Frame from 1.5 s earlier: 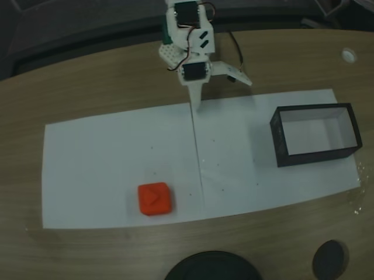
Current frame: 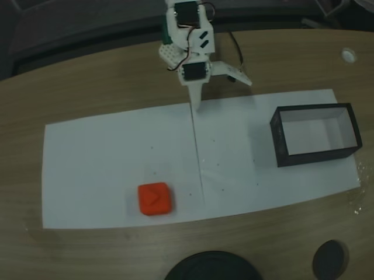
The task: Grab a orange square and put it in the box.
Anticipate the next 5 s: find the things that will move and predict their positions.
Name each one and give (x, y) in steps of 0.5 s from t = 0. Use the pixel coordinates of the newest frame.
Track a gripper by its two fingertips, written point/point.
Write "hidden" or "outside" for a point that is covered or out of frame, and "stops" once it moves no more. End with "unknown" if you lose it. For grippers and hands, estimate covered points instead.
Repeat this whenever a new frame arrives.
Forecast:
orange cube: (155, 199) (155, 199) (155, 199) (155, 199) (155, 199) (155, 199) (156, 194) (229, 144) (306, 92) (322, 87) (315, 113)
gripper: (198, 115)/(198, 115) (185, 118)/(187, 117) (179, 119)/(183, 111) (162, 170)/(170, 138) (154, 194)/(163, 161) (157, 194)/(164, 164) (157, 200)/(161, 180) (169, 196)/(170, 180) (327, 91)/(313, 86) (332, 92)/(318, 85) (330, 117)/(318, 108)

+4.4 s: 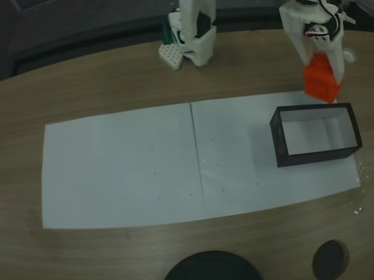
orange cube: (323, 78) (319, 109) (307, 125) (298, 131) (295, 134) stops
gripper: (335, 79)/(321, 74) (334, 110)/(322, 102) (323, 125)/(311, 116) (322, 125)/(303, 109) (281, 114)/(281, 113) outside outside outside (191, 16)/(191, 16) (190, 127)/(190, 127) (199, 121)/(199, 121)

